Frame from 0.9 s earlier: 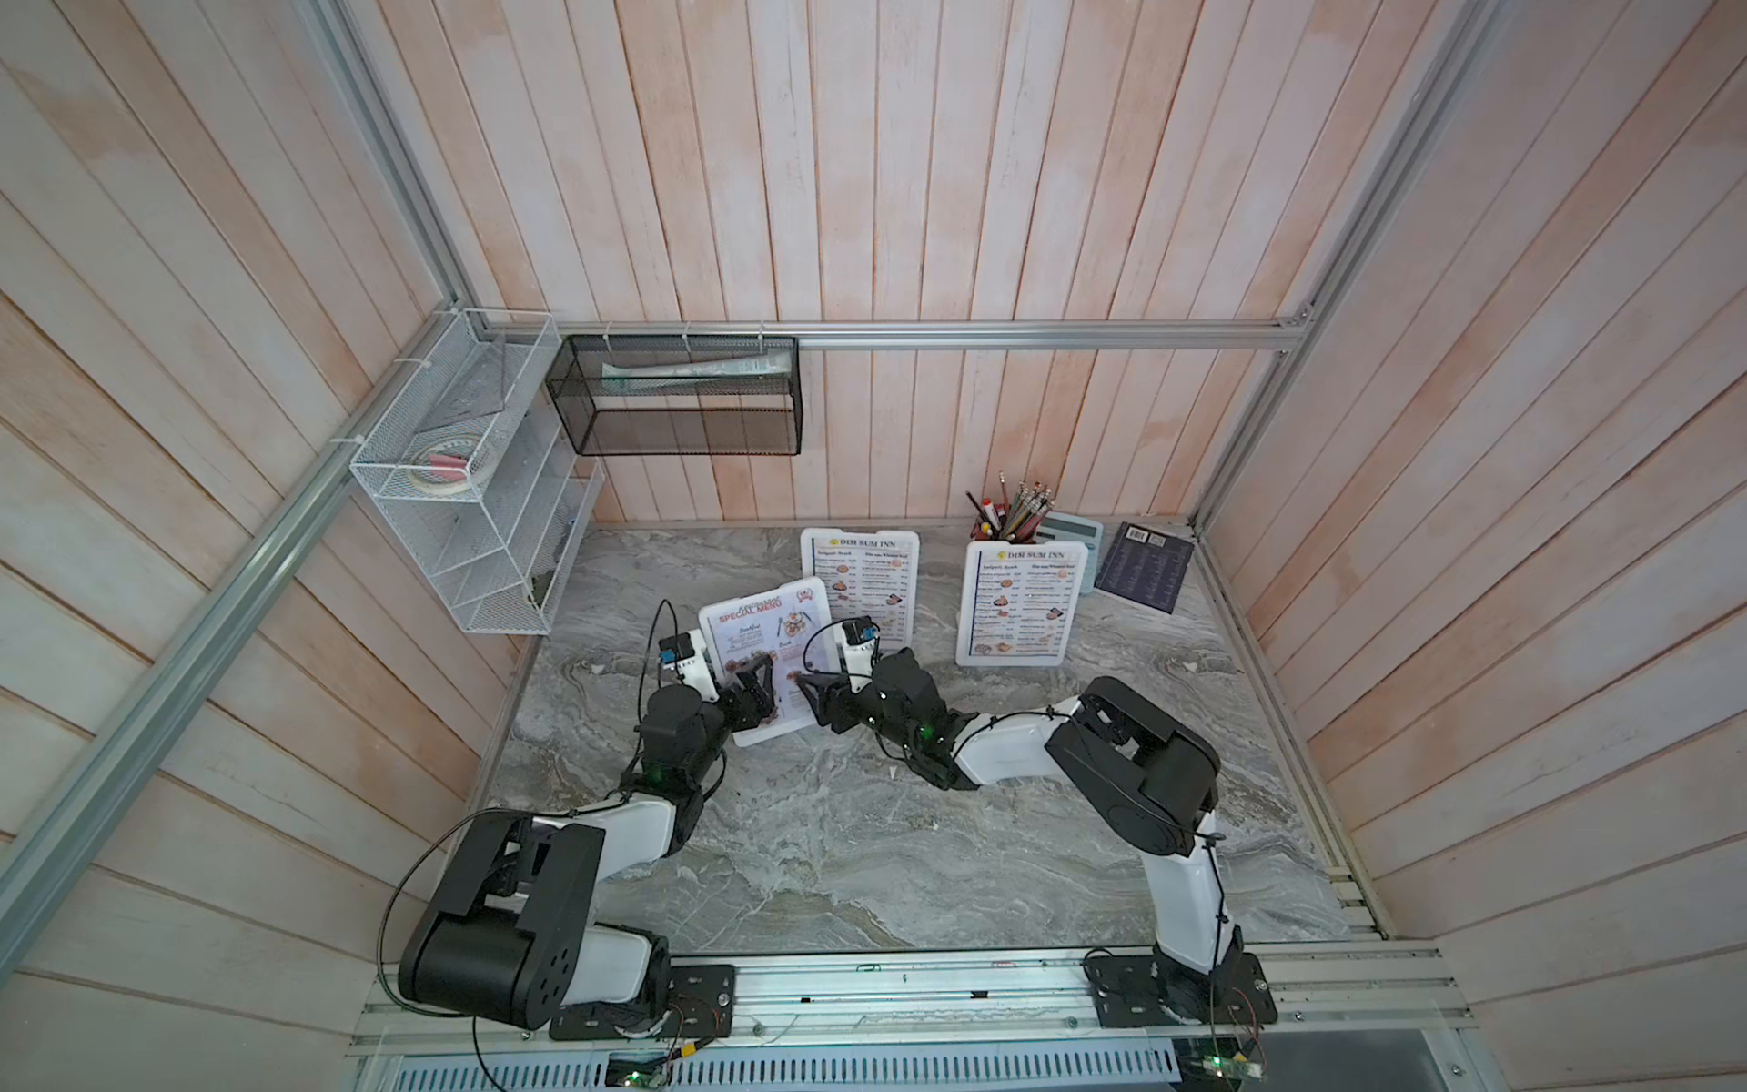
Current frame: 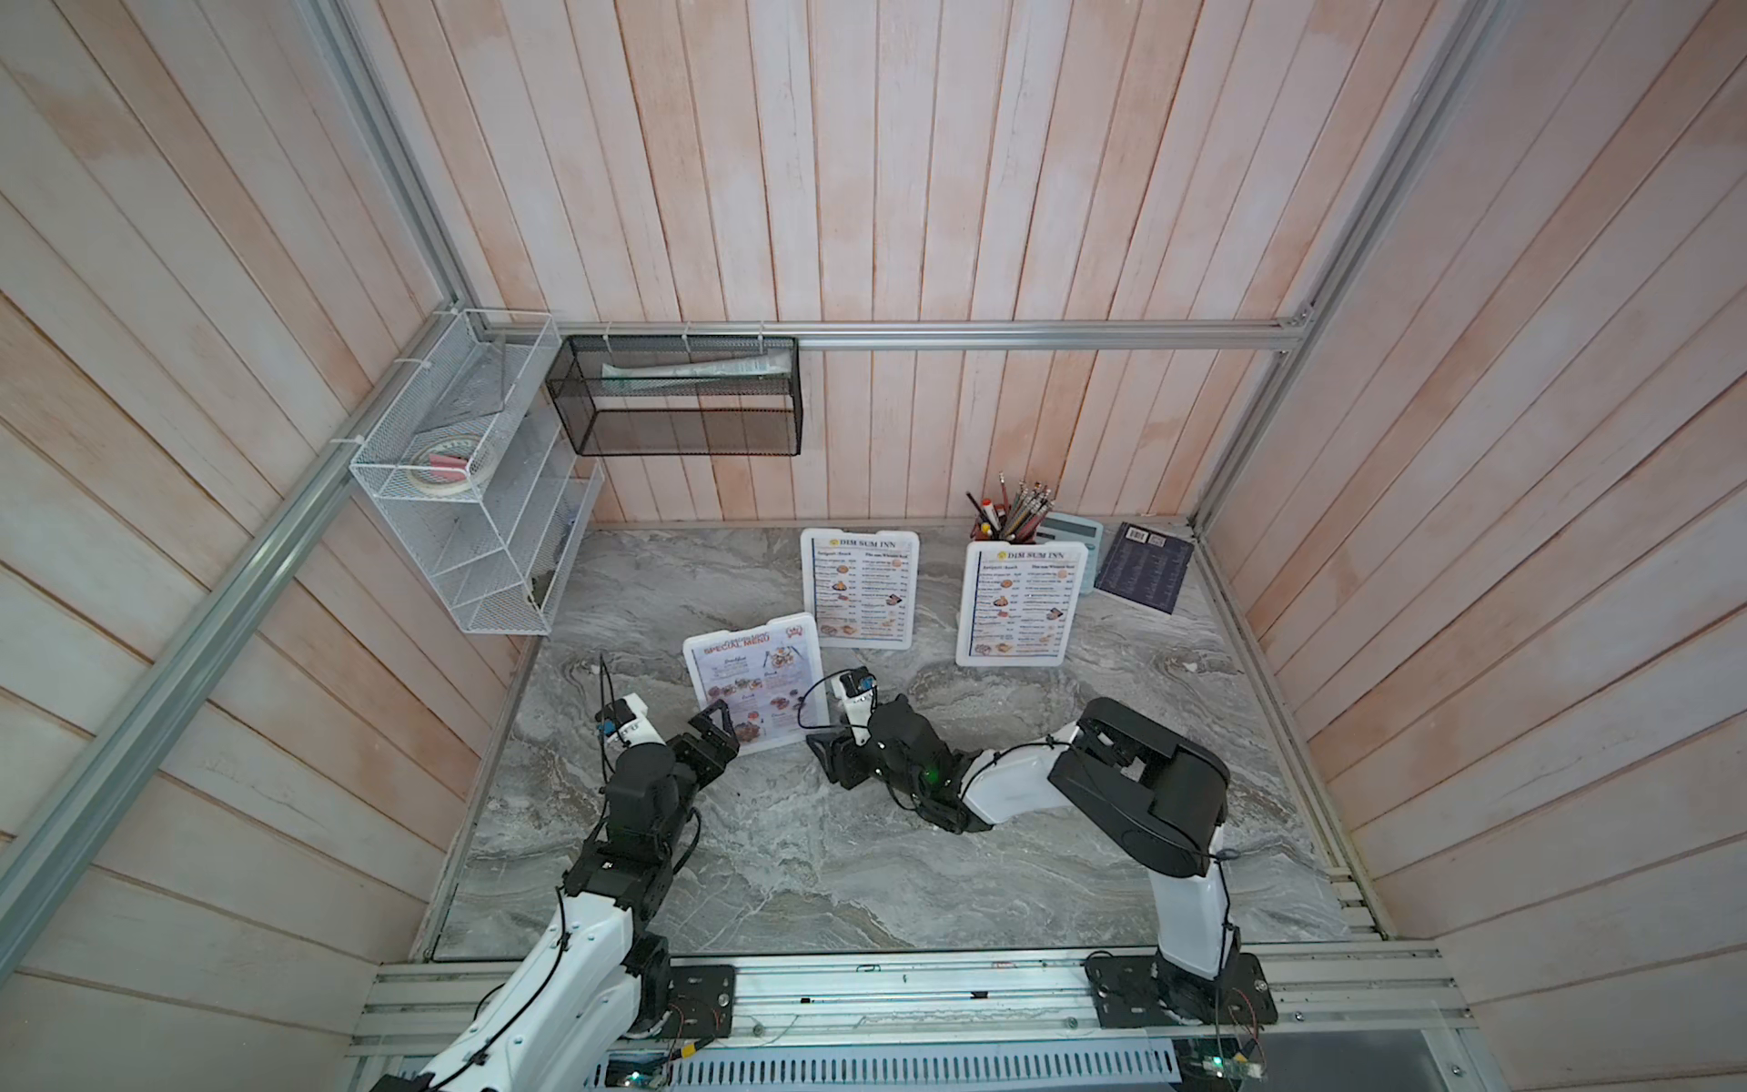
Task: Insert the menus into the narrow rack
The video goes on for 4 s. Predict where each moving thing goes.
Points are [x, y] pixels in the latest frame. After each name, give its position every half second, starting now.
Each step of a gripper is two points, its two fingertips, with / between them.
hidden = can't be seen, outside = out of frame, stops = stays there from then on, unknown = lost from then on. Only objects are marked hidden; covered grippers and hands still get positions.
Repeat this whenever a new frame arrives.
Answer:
white-framed purple menu: [759, 685] [759, 685] [751, 661] [742, 634] [736, 612] [732, 598] stops
robot's left gripper: [683, 737]/[723, 706] [726, 763]/[743, 750] [722, 727]/[738, 713] [701, 696]/[714, 681] [698, 660]/[711, 646] [695, 657]/[710, 640] [659, 645]/[697, 611] [594, 738]/[648, 700] [584, 703]/[643, 674]
robot's right gripper: [807, 739]/[838, 721] [789, 758]/[812, 743] [783, 725]/[804, 715] [768, 693]/[788, 685] [758, 673]/[777, 668] [756, 666]/[774, 662] [792, 697]/[826, 684] [1049, 610]/[1112, 624] [1160, 682]/[1226, 712]

